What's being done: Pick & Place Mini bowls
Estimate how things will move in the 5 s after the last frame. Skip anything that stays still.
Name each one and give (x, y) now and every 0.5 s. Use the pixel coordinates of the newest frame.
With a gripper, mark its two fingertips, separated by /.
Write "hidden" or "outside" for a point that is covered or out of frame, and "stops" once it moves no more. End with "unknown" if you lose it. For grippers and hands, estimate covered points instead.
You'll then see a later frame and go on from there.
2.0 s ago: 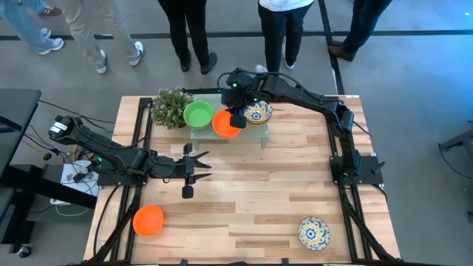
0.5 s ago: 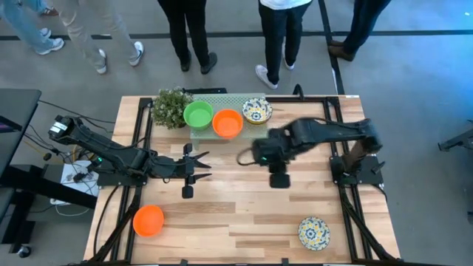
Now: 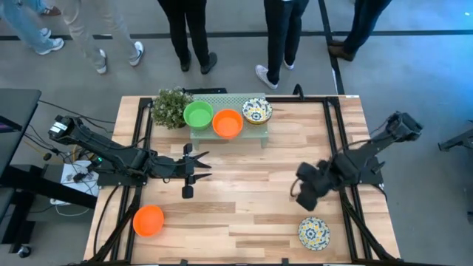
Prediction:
blue and yellow patterned bowl: (314, 233) (314, 233) (314, 233) (313, 232) (309, 229) (295, 220) (269, 179) (259, 141) (256, 112) stops
robot's right gripper: (303, 192)/(306, 188) (306, 221)/(310, 217) (313, 221)/(316, 216) (316, 218)/(318, 214) (313, 219)/(314, 217) (302, 212)/(302, 212) (274, 172)/(274, 172) (272, 123)/(272, 123) (266, 104)/(266, 104) stops

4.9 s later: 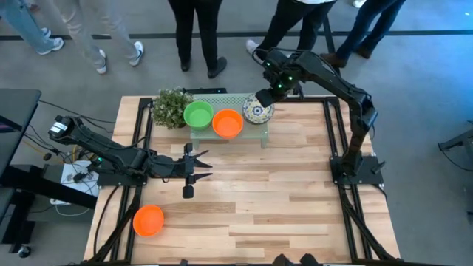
orange plastic bowl: (149, 220) (149, 220) (149, 220) (149, 220) (149, 220) (149, 220) (149, 220) (149, 220) (149, 218) (171, 210) (194, 190)
robot's left gripper: (212, 168)/(212, 173) (212, 168)/(212, 173) (212, 168)/(212, 173) (212, 168)/(212, 173) (210, 175)/(210, 181) (189, 192)/(189, 196) (160, 218)/(163, 220) (159, 222)/(163, 225) (161, 222)/(162, 223) (173, 224)/(174, 224) (198, 209)/(198, 209)
robot's right gripper: (269, 102)/(269, 102) (267, 103)/(268, 103) (266, 104)/(269, 102) (267, 98)/(270, 95) (264, 118)/(265, 113) (258, 149)/(258, 144) (252, 166)/(251, 161) stops

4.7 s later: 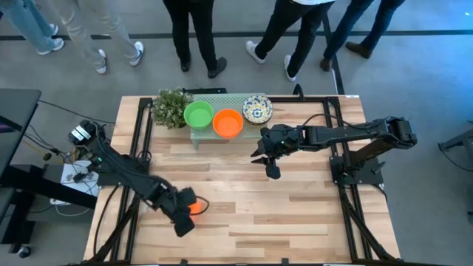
orange plastic bowl: (186, 206) (199, 179) (213, 151) (226, 123) stops
robot's left gripper: (187, 218)/(187, 218) (202, 198)/(202, 198) (210, 158)/(210, 158) (214, 141)/(214, 141) (216, 131)/(216, 131) (212, 129)/(212, 130) (212, 129)/(212, 129) (216, 129)/(214, 131) (222, 136)/(218, 142) (195, 137)/(196, 144) (196, 149)/(197, 155)
robot's right gripper: (251, 162)/(251, 157) (251, 162)/(251, 157) (252, 162)/(251, 157) (252, 163)/(252, 158) (252, 163)/(252, 158) (253, 163)/(252, 158) (253, 163)/(253, 159) (253, 163)/(253, 159) (253, 163)/(253, 159) (253, 163)/(253, 159) (261, 156)/(261, 151)

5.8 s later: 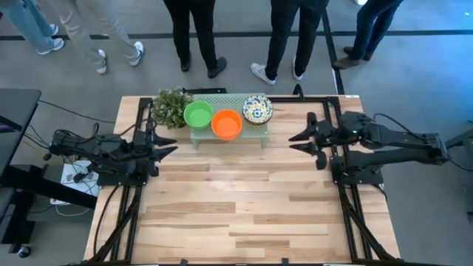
robot's left gripper: (178, 142)/(178, 147) (177, 143)/(178, 148) (181, 145)/(181, 151) (177, 149)/(177, 154) (180, 151)/(179, 156) (182, 153)/(182, 159) (182, 154)/(182, 160) stops
robot's right gripper: (289, 147)/(288, 141) (304, 148)/(303, 143) (308, 151)/(307, 146) (305, 153)/(304, 148) (302, 154)/(301, 149) (298, 155)/(297, 150) stops

